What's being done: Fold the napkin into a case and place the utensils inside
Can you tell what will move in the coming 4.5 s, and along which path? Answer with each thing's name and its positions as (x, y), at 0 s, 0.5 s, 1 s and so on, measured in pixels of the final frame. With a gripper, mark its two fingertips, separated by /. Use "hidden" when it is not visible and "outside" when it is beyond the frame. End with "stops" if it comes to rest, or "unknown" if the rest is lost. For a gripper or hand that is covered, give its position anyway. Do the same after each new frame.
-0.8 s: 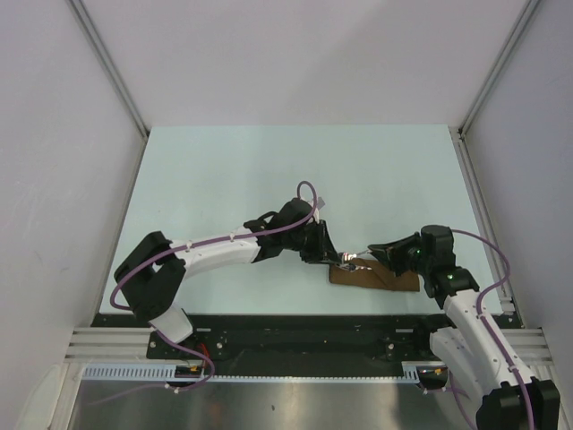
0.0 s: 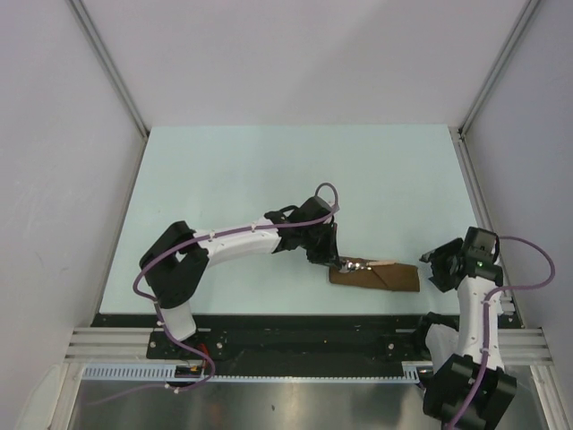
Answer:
spoon with wooden handle: (368, 264) (359, 270) (354, 274) (355, 275) (355, 276) (363, 277) (373, 278) stops
robot's left gripper: (340, 266)/(340, 266) (332, 269)/(332, 269) (327, 272)/(327, 272) (323, 275)/(323, 275) (329, 274)/(329, 274) (338, 274)/(338, 274) (348, 277)/(348, 277) (355, 274)/(355, 274) (338, 266)/(355, 267) (295, 204)/(317, 213)
robot's right gripper: (422, 260)/(430, 276) (436, 275)/(436, 275) (428, 278)/(428, 278) (425, 273)/(425, 273) (421, 268)/(421, 268) (419, 266)/(419, 266) (418, 265)/(418, 265) (417, 264)/(417, 264) (428, 268)/(428, 268) (380, 183)/(396, 188)

